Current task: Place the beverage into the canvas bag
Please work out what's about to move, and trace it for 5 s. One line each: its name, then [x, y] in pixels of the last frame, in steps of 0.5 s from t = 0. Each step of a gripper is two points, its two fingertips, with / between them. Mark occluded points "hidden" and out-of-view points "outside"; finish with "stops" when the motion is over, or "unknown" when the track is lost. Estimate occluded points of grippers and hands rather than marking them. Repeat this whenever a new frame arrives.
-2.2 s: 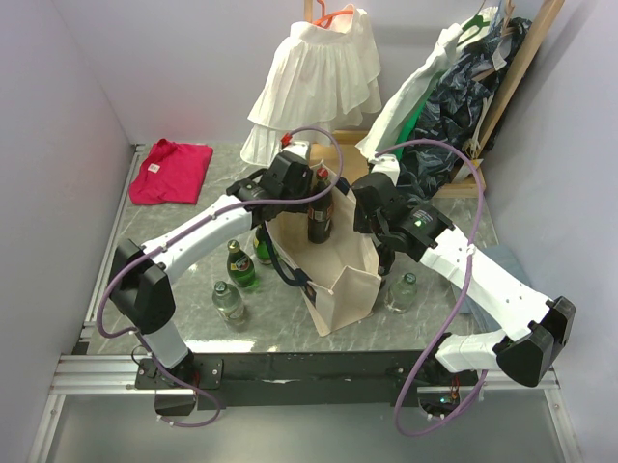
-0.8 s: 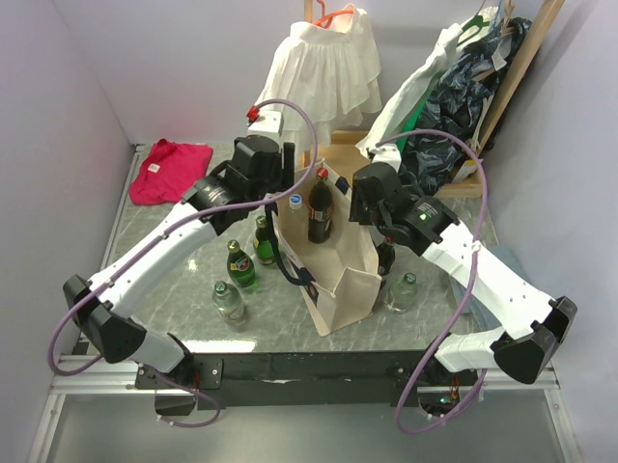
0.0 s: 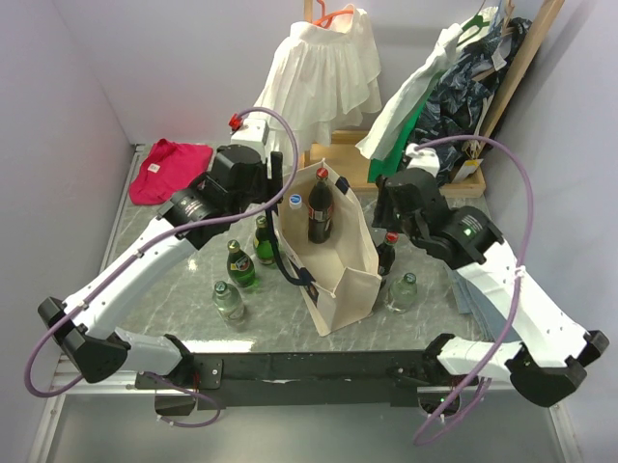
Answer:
cola bottle with red cap: [384, 260] [384, 260] [384, 260] [384, 260] [384, 260] [384, 260] [385, 260] [388, 259] [393, 255] [399, 250] [410, 240]
robot's left gripper: [248, 177]/[279, 180] [238, 180]/[277, 179] [238, 184]/[275, 179] [231, 188]/[269, 184] [229, 191]/[267, 188] [231, 190]/[269, 187] [231, 190]/[269, 187] [235, 193]/[272, 191] [242, 205]/[279, 207] stops
robot's right gripper: [377, 210]/[397, 212] [394, 230]/[416, 232] [387, 240]/[408, 241] [381, 232]/[400, 234] [381, 233]/[397, 235] [383, 236]/[397, 238] [384, 236]/[395, 237] [389, 236]/[400, 237] [396, 228]/[408, 229] [405, 225]/[417, 226] [419, 211]/[431, 213]

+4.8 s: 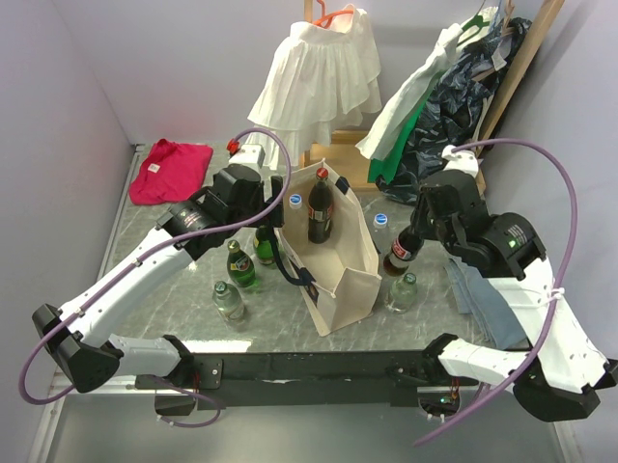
cola bottle with red cap: [407, 245] [416, 230] [415, 219] [418, 210] [418, 201] [414, 193] [398, 191] [378, 194] [360, 194] [348, 199] [338, 210]
robot's left gripper: [245, 207]/[281, 210] [245, 207]/[281, 210] [244, 210]/[281, 213] [248, 224]/[281, 227] [255, 226]/[280, 229] stops
robot's right gripper: [415, 216]/[427, 218] [426, 195]/[439, 197] [428, 179]/[442, 180] [434, 166]/[448, 168] [432, 157]/[446, 158] [428, 146]/[442, 147] [412, 142]/[426, 142] [391, 142]/[404, 141] [368, 142]/[380, 141] [350, 150]/[362, 148] [335, 172]/[347, 169]

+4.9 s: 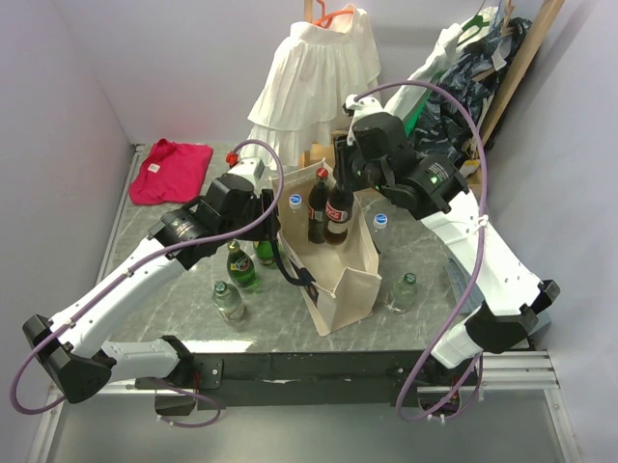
cola bottle with red cap: [339, 210] [335, 205] [335, 219] [333, 221] [333, 226] [331, 226] [331, 227] [330, 229] [329, 233] stops
robot's left gripper: [258, 224]/[279, 225] [258, 223]/[279, 224] [258, 223]/[279, 224] [258, 223]/[279, 224] [259, 221]/[279, 223] [261, 223]/[277, 224] [267, 222]/[283, 223] [271, 226]/[285, 227] [278, 229]/[278, 229] stops
robot's right gripper: [336, 172]/[347, 169] [332, 169]/[343, 167] [331, 182]/[342, 180] [330, 186]/[341, 183] [328, 193]/[339, 191] [327, 194]/[337, 191] [326, 194]/[336, 192] [325, 198]/[335, 196] [324, 203]/[335, 201] stops

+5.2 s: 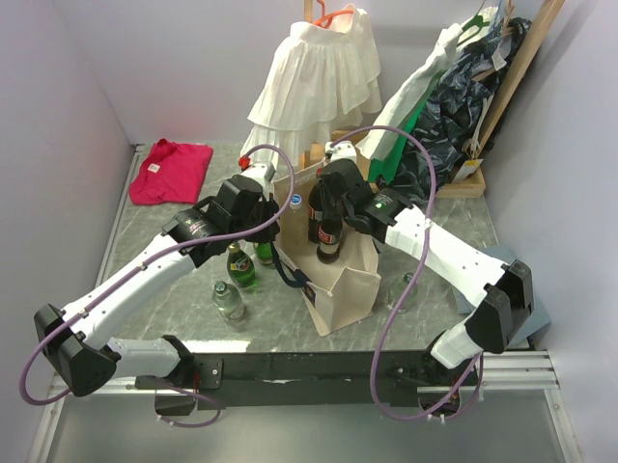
robot's left gripper: [277, 229]/[277, 229] [277, 228]/[277, 229] [277, 228]/[277, 228] [272, 228]/[274, 229] [259, 215]/[281, 218] [235, 207]/[269, 210] [219, 229]/[254, 230] [221, 246]/[254, 246] [220, 251]/[249, 250] [220, 251]/[241, 250] [227, 249]/[237, 248]
robot's right gripper: [328, 203]/[338, 201] [325, 201]/[338, 199] [321, 205]/[344, 201] [326, 198]/[350, 195] [345, 206]/[372, 205] [347, 213]/[374, 212] stops

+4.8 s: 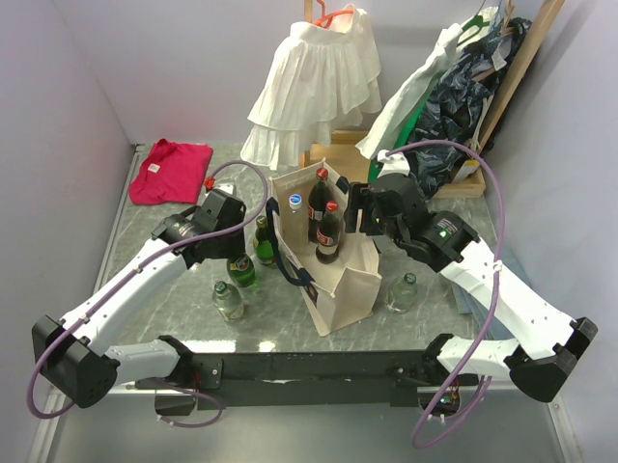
green Perrier bottle: [240, 266] [239, 265] [236, 265] [235, 255] [232, 245] [230, 230] [232, 222] [237, 217] [248, 206] [269, 194] [288, 193]
robot's left gripper: [223, 250]/[240, 249] [227, 248]/[238, 248] [224, 249]/[235, 249] [224, 239]/[235, 240] [222, 223]/[233, 223] [216, 210]/[228, 210] [217, 200]/[230, 201] [224, 190]/[236, 191] [234, 175]/[246, 177] [256, 158]/[268, 160] [277, 158]/[289, 160]
robot's right gripper: [346, 215]/[374, 214] [347, 218]/[375, 217] [346, 219]/[374, 218] [347, 224]/[373, 222] [362, 238]/[367, 237] [372, 237]/[372, 237] [380, 234]/[380, 234] stops

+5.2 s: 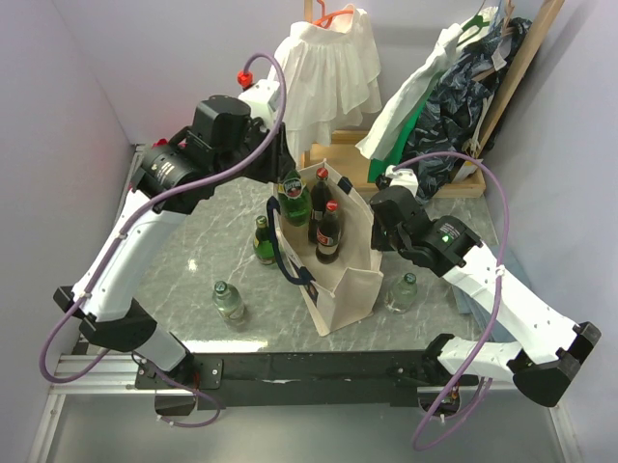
green Perrier bottle: [293, 196] [291, 200] [292, 217] [296, 224] [300, 230] [301, 237] [302, 240] [303, 243] [303, 245] stops
robot's left gripper: [283, 161]/[294, 164] [283, 169]/[295, 172] [288, 189]/[298, 192] [291, 194]/[301, 197] [295, 206]/[305, 209] [298, 209]/[308, 212] [299, 214]/[309, 218] [301, 216]/[310, 220] [302, 216]/[311, 220] [299, 225]/[309, 228] [299, 226]/[308, 230]

